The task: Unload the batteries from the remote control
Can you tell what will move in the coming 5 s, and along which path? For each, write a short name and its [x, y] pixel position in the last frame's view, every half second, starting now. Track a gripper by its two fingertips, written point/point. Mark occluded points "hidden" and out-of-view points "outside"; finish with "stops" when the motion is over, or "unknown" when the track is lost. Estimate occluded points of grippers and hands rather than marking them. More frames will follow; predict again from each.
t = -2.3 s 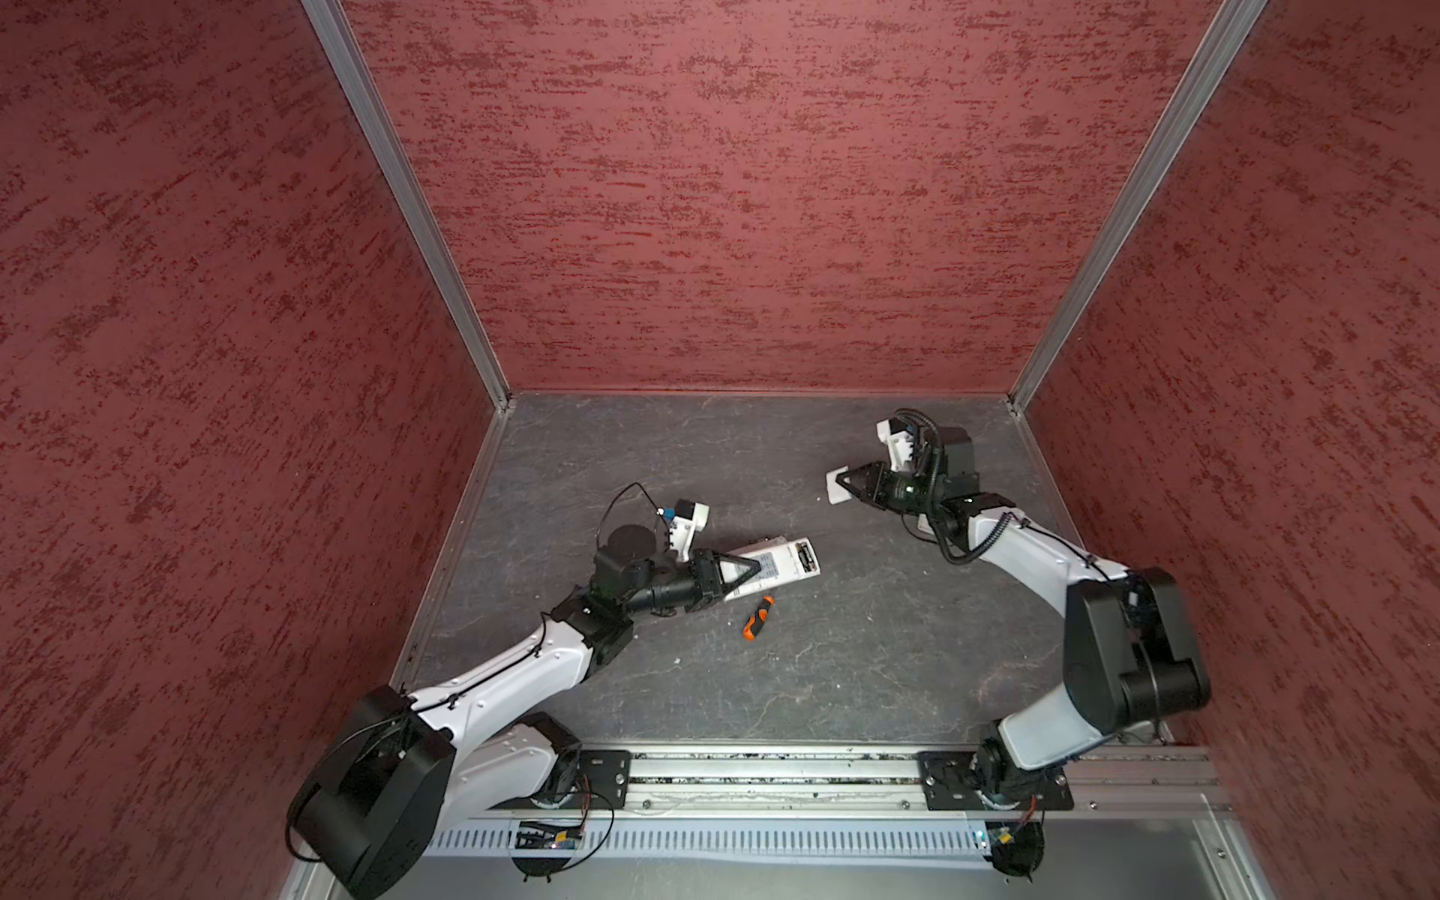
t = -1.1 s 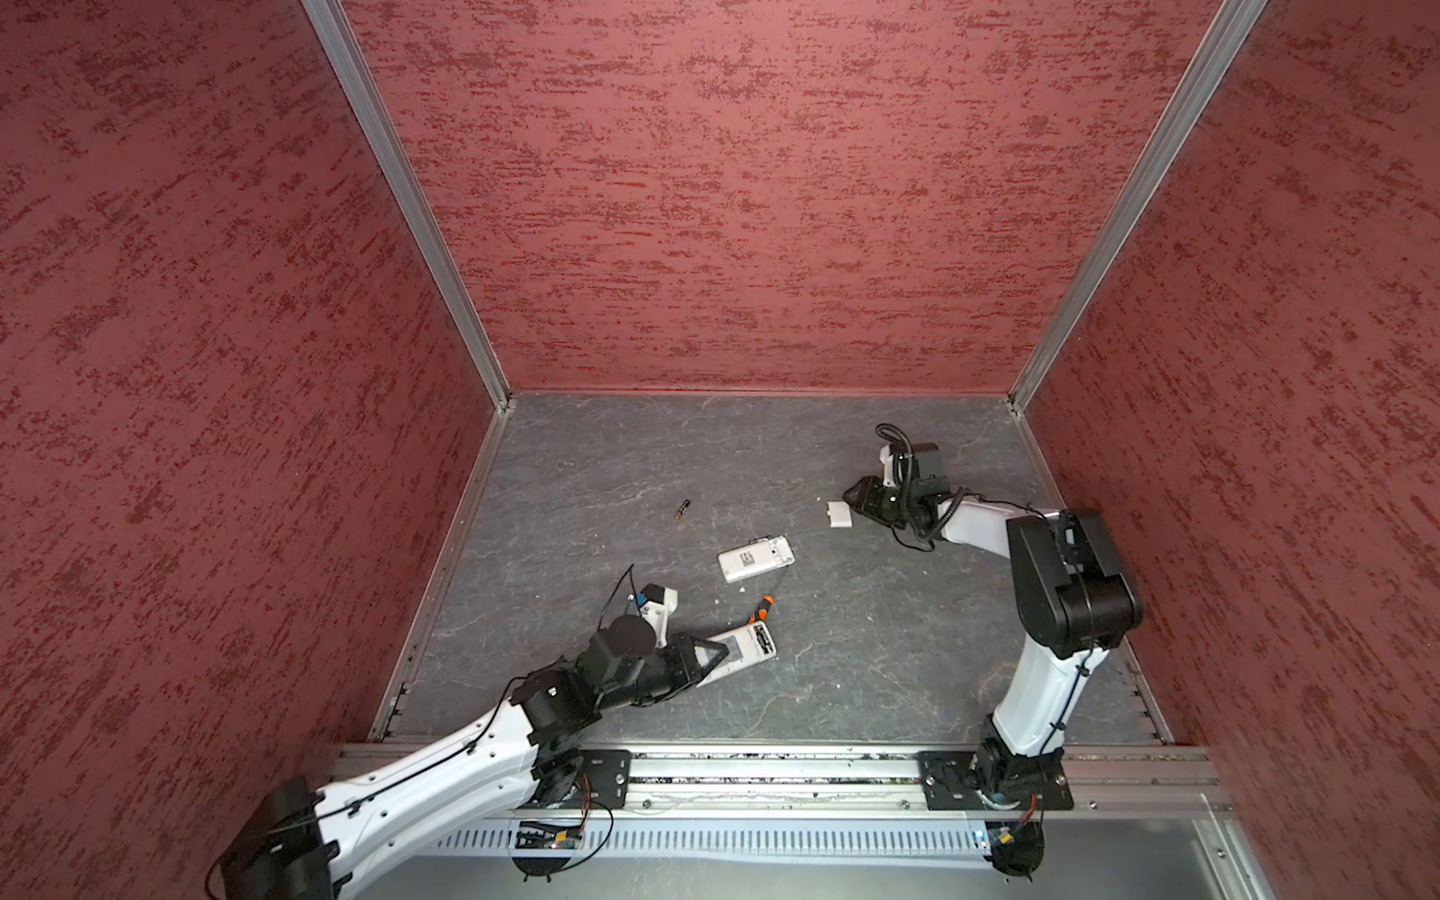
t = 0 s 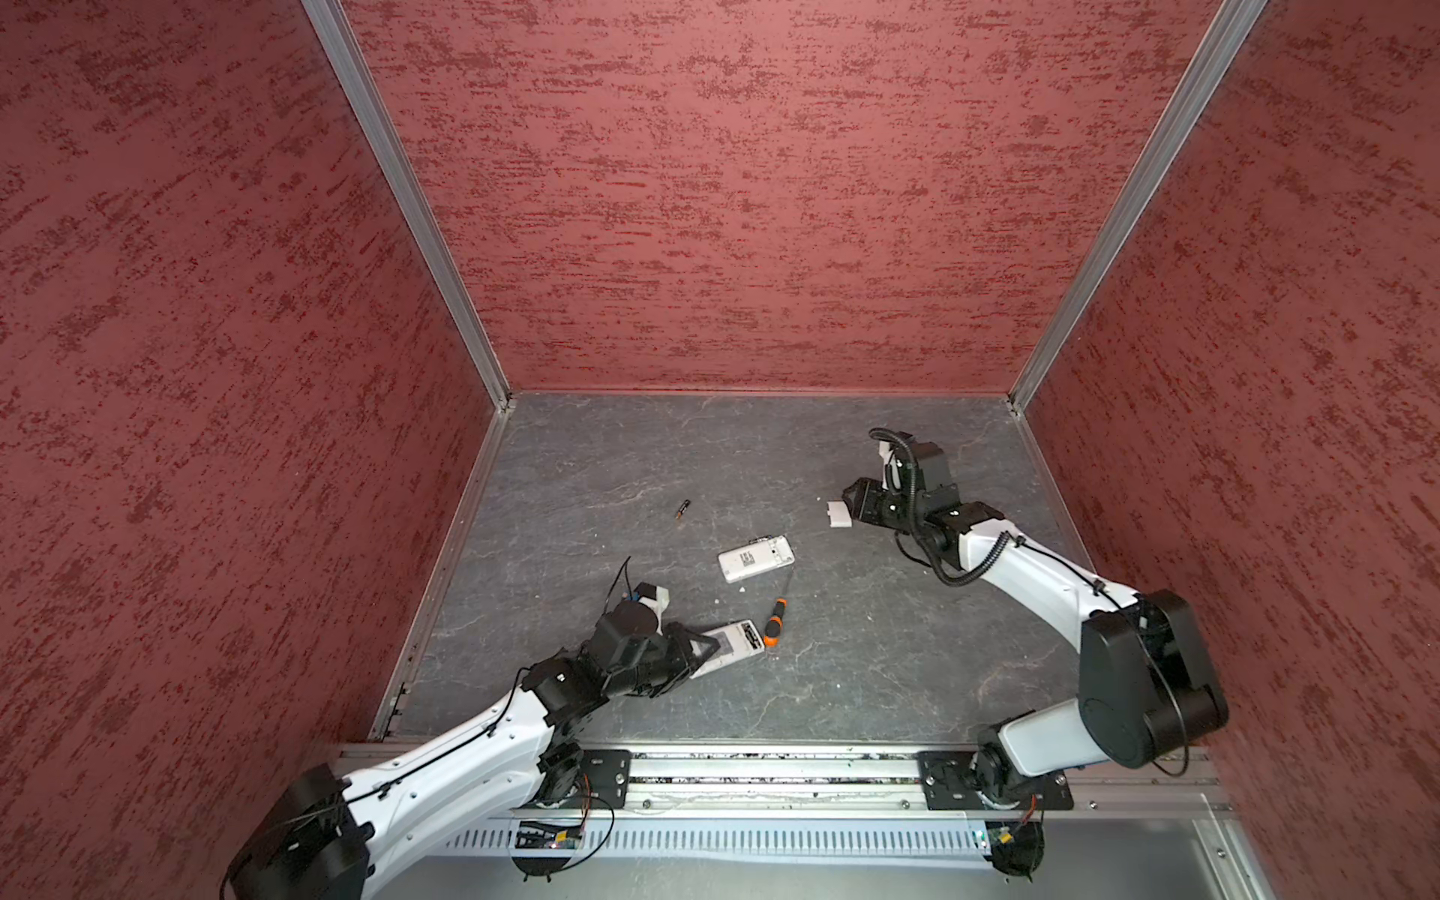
orange and black screwdriver: [778, 612] [808, 617] [816, 616] [825, 615] [828, 614] [828, 614] hidden hidden [802, 587] [790, 577] [778, 568]
robot's left gripper: [711, 653]/[717, 648] [725, 646]/[731, 641] [690, 673]/[711, 658] [666, 679]/[695, 656] [651, 672]/[674, 656] [675, 628]/[698, 616] [687, 600]/[710, 588] [694, 592]/[718, 579] [728, 570]/[749, 558] [735, 567]/[756, 556] [744, 561]/[764, 553]
robot's right gripper: [844, 494]/[867, 500] [847, 506]/[869, 511] [851, 510]/[874, 516] [842, 527]/[865, 531] [823, 594]/[825, 594] [823, 629]/[838, 628] [831, 643]/[848, 641] [826, 621]/[838, 619] [804, 621]/[814, 617] [790, 619]/[799, 614] [782, 604]/[789, 602]

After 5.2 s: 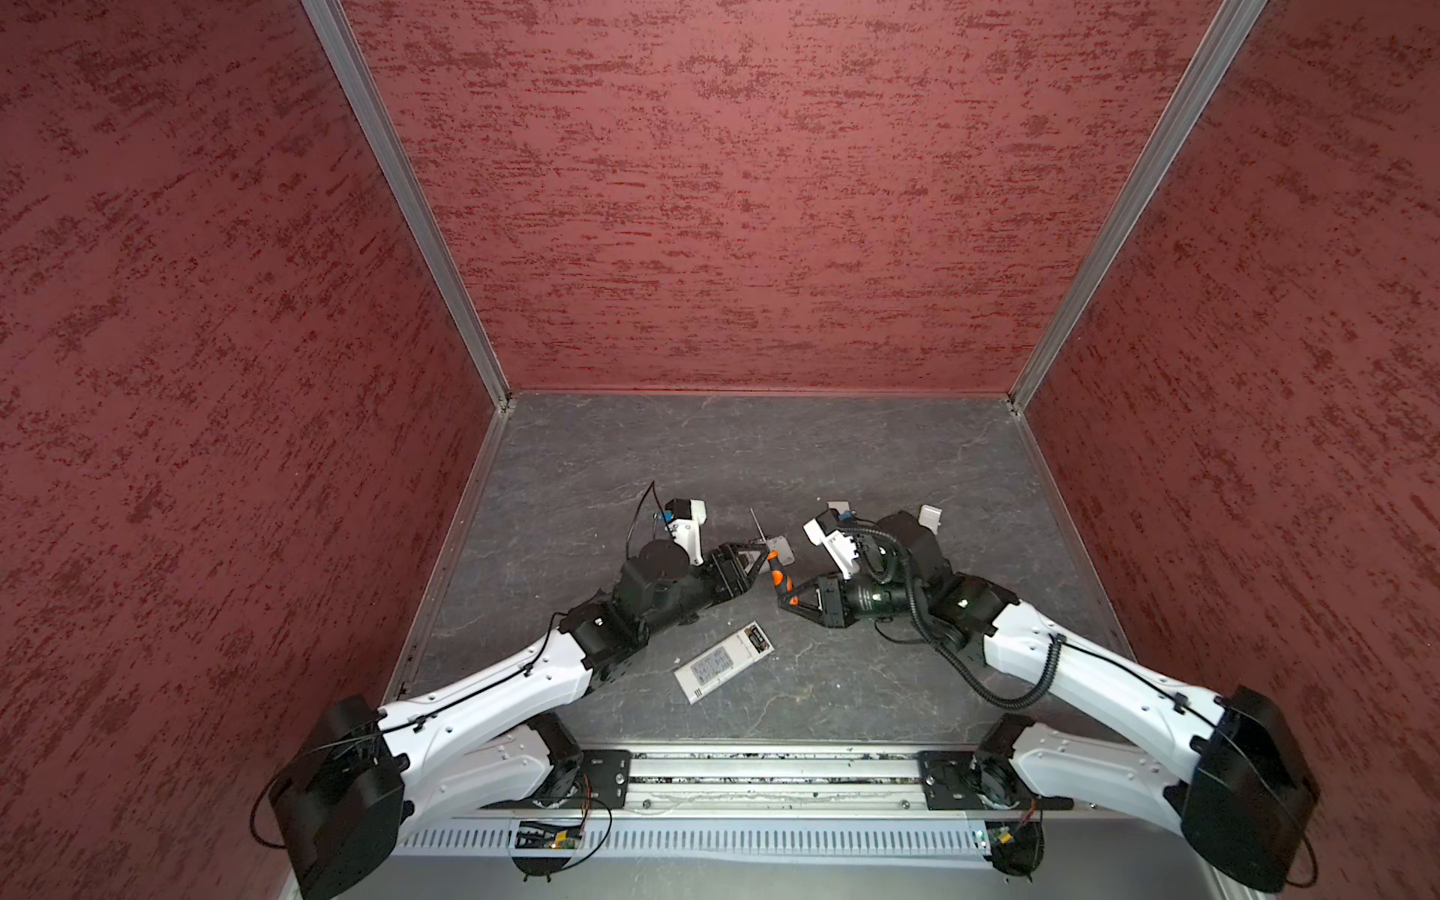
orange and black screwdriver: [774, 565] [772, 562] [770, 562] [770, 562] [770, 562] [749, 526] [761, 525] [772, 519] [763, 526] stops
robot's left gripper: [748, 558]/[767, 550] [761, 556]/[779, 549] [770, 554]/[782, 550] [771, 552]/[778, 549] [771, 549]/[777, 547] [750, 513]/[754, 508] [757, 508]/[761, 502] [767, 502]/[771, 496] [754, 514]/[759, 507] [751, 523]/[756, 517] [751, 528]/[757, 521]
robot's right gripper: [780, 602]/[786, 600] [779, 602]/[783, 600] [777, 601]/[781, 600] [777, 601]/[781, 600] [778, 599]/[783, 598] [799, 572]/[817, 562] [786, 537]/[803, 527] [777, 521]/[791, 514] [783, 520]/[798, 517] [775, 526]/[788, 527] [761, 535]/[773, 537]

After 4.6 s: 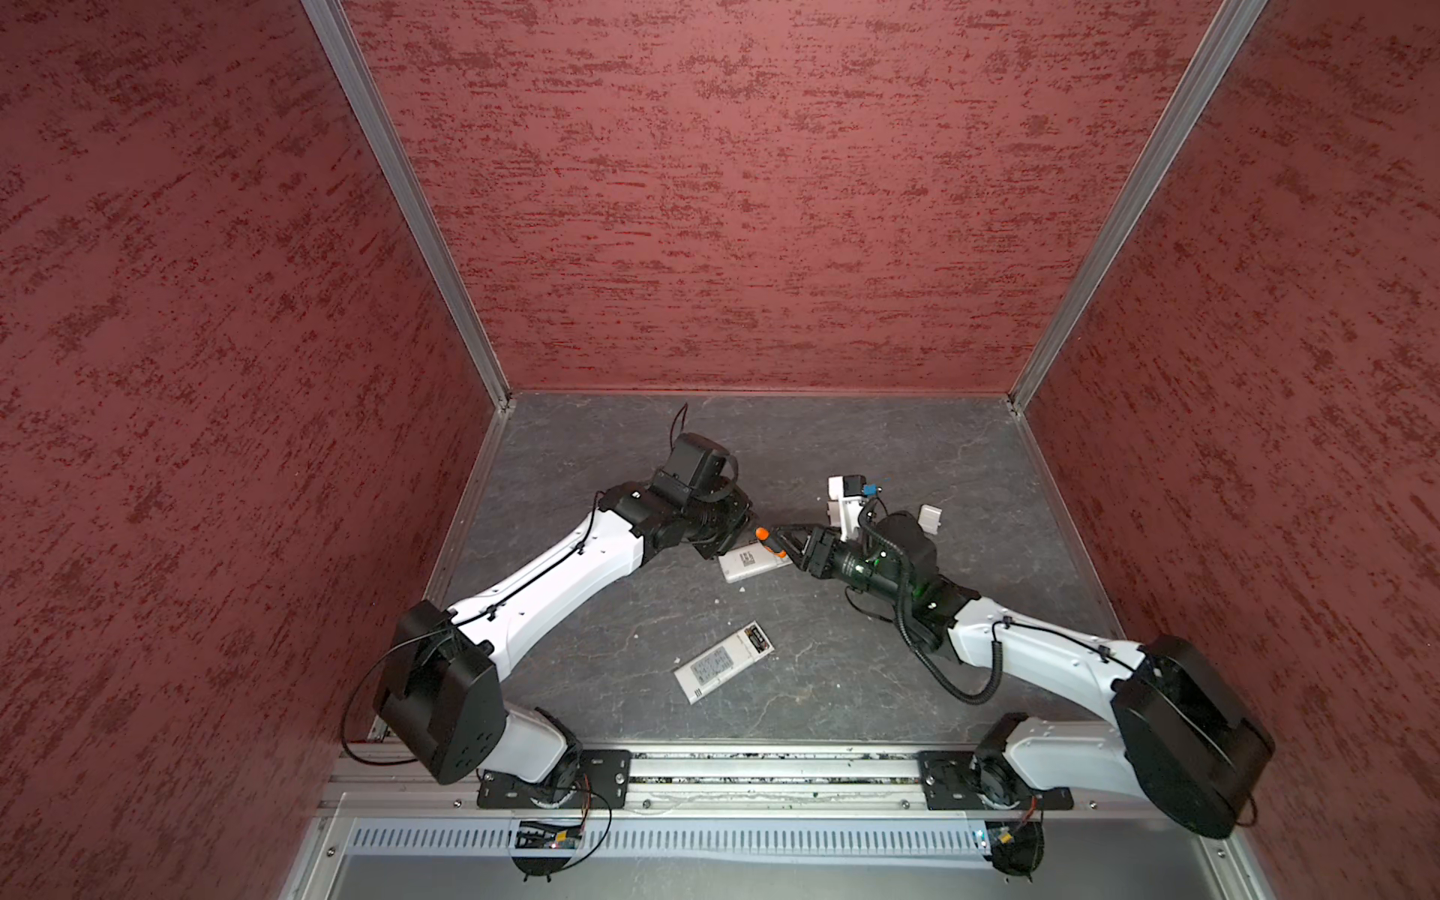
orange and black screwdriver: [763, 533] [763, 535] [765, 533] [765, 533] [777, 551] [797, 580] [814, 613] [824, 629] stops
robot's left gripper: [751, 524]/[756, 517] [752, 527]/[758, 520] [756, 523]/[761, 516] [757, 520]/[762, 513] [745, 521]/[760, 503] [676, 541]/[697, 520] [679, 585]/[705, 570] [697, 635]/[742, 638] [707, 645]/[752, 665] [701, 650]/[745, 669] [698, 652]/[740, 667]
robot's right gripper: [772, 529]/[785, 531] [759, 534]/[771, 536] [752, 529]/[761, 531] [754, 527]/[759, 528] [759, 532]/[764, 532] [796, 579]/[802, 578] [816, 628]/[822, 631] [828, 642]/[835, 646] [836, 636]/[843, 639] stops

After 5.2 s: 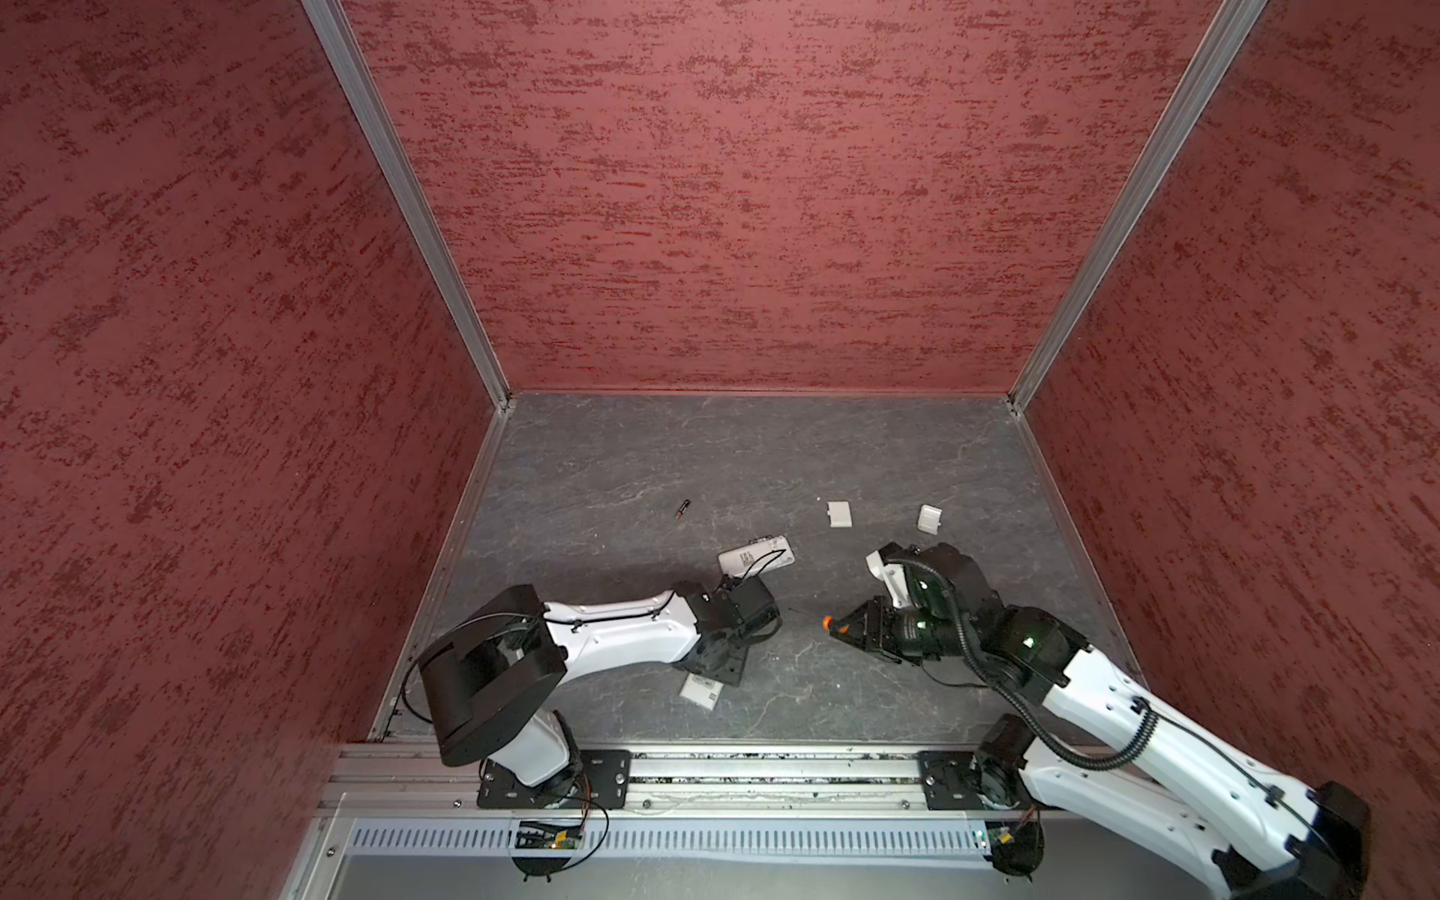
long white remote control: [718, 661] [734, 664] [770, 655] stops
robot's left gripper: [698, 657]/[731, 669] [716, 659]/[744, 673] [752, 648]/[780, 664] stops

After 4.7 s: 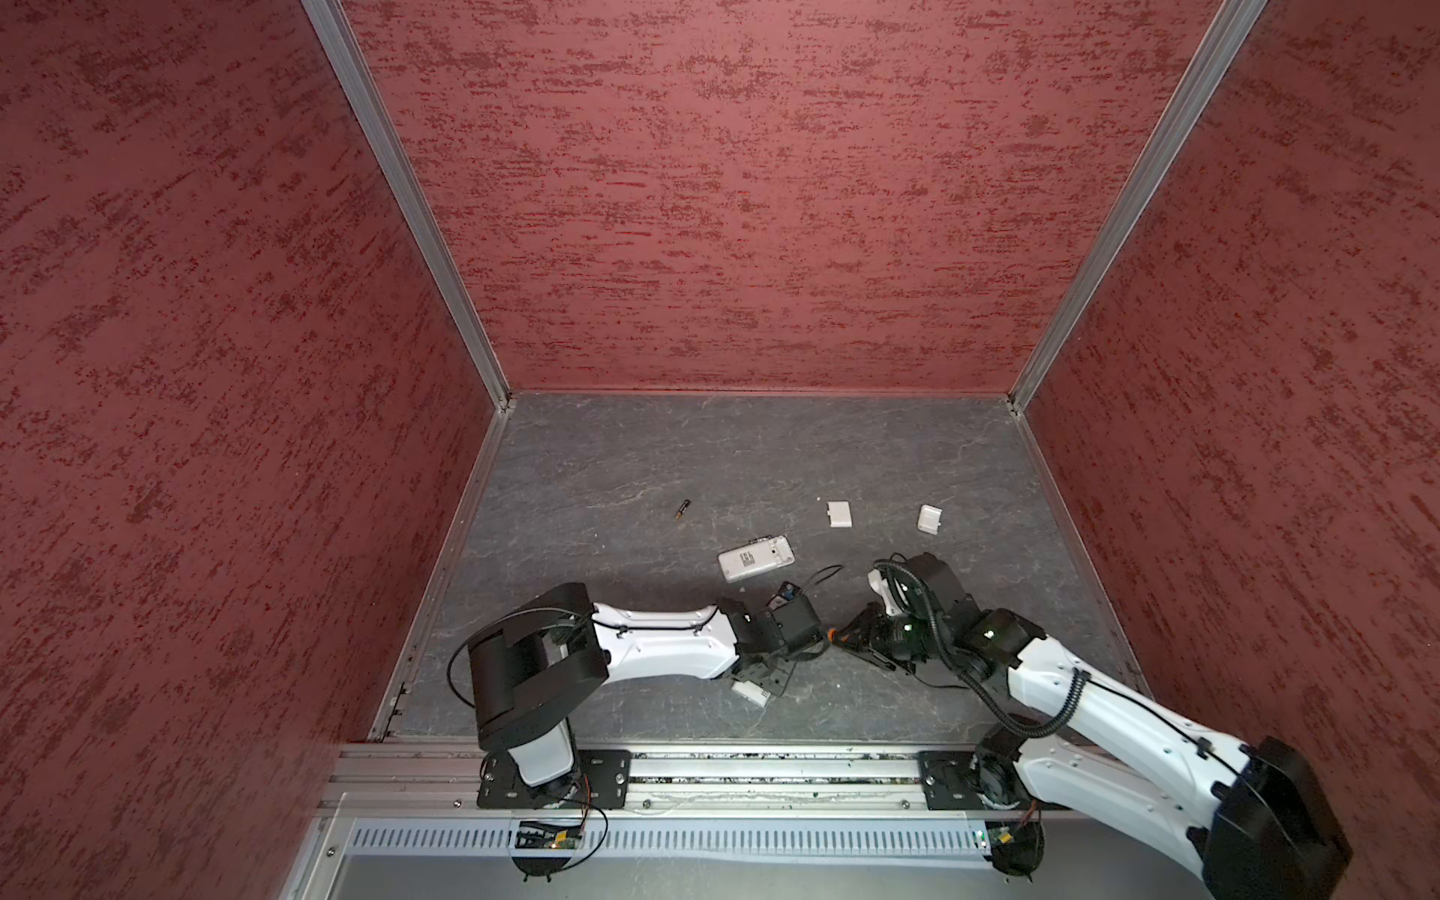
orange and black screwdriver: [835, 637] [832, 634] [829, 631] [827, 629] [824, 617] [822, 611] [820, 607] [816, 607] [814, 638] [817, 634] [825, 613]
robot's left gripper: [754, 656]/[783, 672] [754, 656]/[783, 672] [754, 656]/[783, 672] [754, 656]/[783, 672] [755, 656]/[783, 673] [755, 656]/[784, 673] [750, 657]/[789, 680] [739, 651]/[784, 670] [721, 650]/[768, 662] stops
robot's right gripper: [834, 641]/[841, 646] [831, 640]/[838, 645] [831, 640]/[838, 645] [829, 637]/[836, 642] [820, 623]/[827, 627] [821, 619]/[827, 623] [820, 614]/[827, 618] [817, 612]/[823, 615] [814, 647]/[820, 651] [812, 649]/[817, 653] [830, 618]/[835, 623]

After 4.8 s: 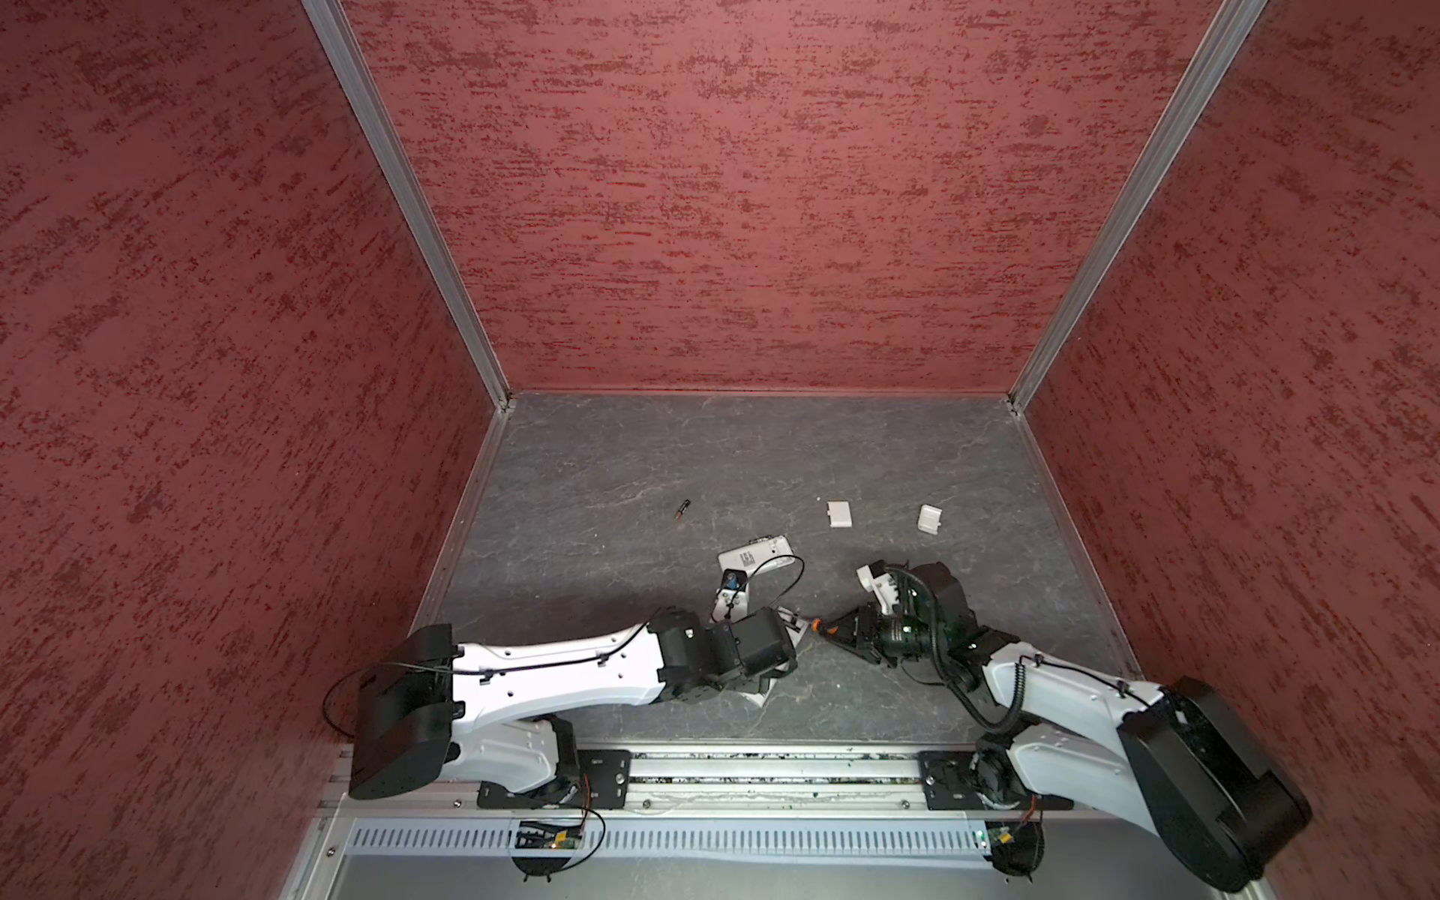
long white remote control: [774, 655] [785, 632] [785, 632] [785, 632] [786, 632] [787, 627] [783, 621] stops
orange and black screwdriver: [819, 625] [835, 594] [839, 576] [860, 573] [868, 571] [868, 572] [869, 584] [870, 607] [862, 630] stops
small dark battery: [792, 623] [812, 603] [848, 621] stops
robot's left gripper: [714, 649]/[762, 659] [721, 651]/[769, 660] [722, 653]/[770, 662] [749, 664]/[795, 679] [748, 656]/[791, 673] [730, 635]/[772, 649] [720, 628]/[763, 640] [729, 617]/[773, 621] [728, 612]/[770, 610] stops
robot's right gripper: [820, 631]/[825, 635] [833, 597]/[837, 602] [838, 581]/[842, 585] [864, 578]/[870, 582] [867, 576]/[872, 580] [865, 577]/[871, 581] [867, 586]/[873, 589] [873, 616]/[880, 620] [862, 635]/[870, 638] stops

